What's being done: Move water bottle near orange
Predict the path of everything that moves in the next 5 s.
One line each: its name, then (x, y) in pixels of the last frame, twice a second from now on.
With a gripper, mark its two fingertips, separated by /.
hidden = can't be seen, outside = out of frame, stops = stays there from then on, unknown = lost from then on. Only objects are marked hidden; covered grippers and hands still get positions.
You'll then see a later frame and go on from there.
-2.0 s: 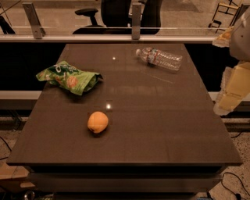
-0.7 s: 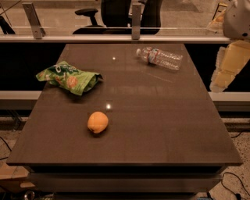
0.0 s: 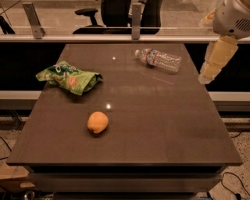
robot gripper: (203, 81)/(200, 25) (196, 76)/(195, 24) (189, 71)/(192, 23) (184, 67)/(191, 23) (180, 64)/(188, 23) (173, 66)/(180, 25) (169, 67)/(176, 27) (166, 69)/(173, 30) (162, 69)/(169, 31) (158, 69)/(166, 33) (155, 69)/(163, 34)

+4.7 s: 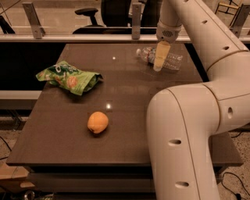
clear plastic water bottle: (160, 59) (160, 59) (160, 59) (159, 60) (163, 56) (169, 50) (176, 44) (180, 44) (182, 47) (182, 52) (178, 60)
robot gripper: (157, 70)/(164, 33) (155, 69)/(163, 34) (155, 69)/(163, 40) (155, 68)/(161, 49) (160, 64)/(165, 48) (167, 59)/(172, 42) (174, 53)/(179, 36) (178, 55)/(183, 36) (179, 58)/(185, 39) (178, 63)/(185, 43) (175, 72)/(182, 52)

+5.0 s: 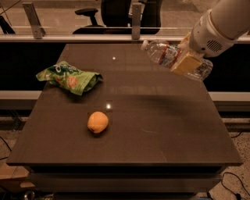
clear plastic water bottle: (178, 60) (174, 72) (168, 82) (164, 88) (165, 87) (165, 86) (164, 86) (162, 86) (157, 90) (153, 94) (149, 98)
robot gripper: (175, 72)/(182, 52) (171, 84)/(177, 64) (165, 94)/(172, 74) (162, 100)/(168, 79) (163, 98)/(169, 78) (163, 98)/(169, 78) (162, 98)/(168, 78) (160, 98)/(165, 78) (156, 102)/(161, 82) (152, 106)/(157, 85) (148, 111)/(153, 90)

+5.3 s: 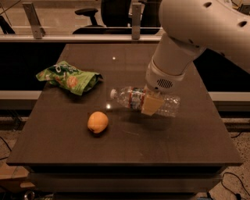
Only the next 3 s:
clear plastic water bottle: (146, 102) (145, 103) (144, 102) (142, 103) (140, 104) (140, 105) (139, 107)
robot gripper: (146, 114)/(150, 93) (144, 114)/(149, 94) (142, 113)/(148, 94) (140, 114)/(146, 95) (138, 116)/(144, 96) (138, 117)/(145, 94) (137, 121)/(146, 87)

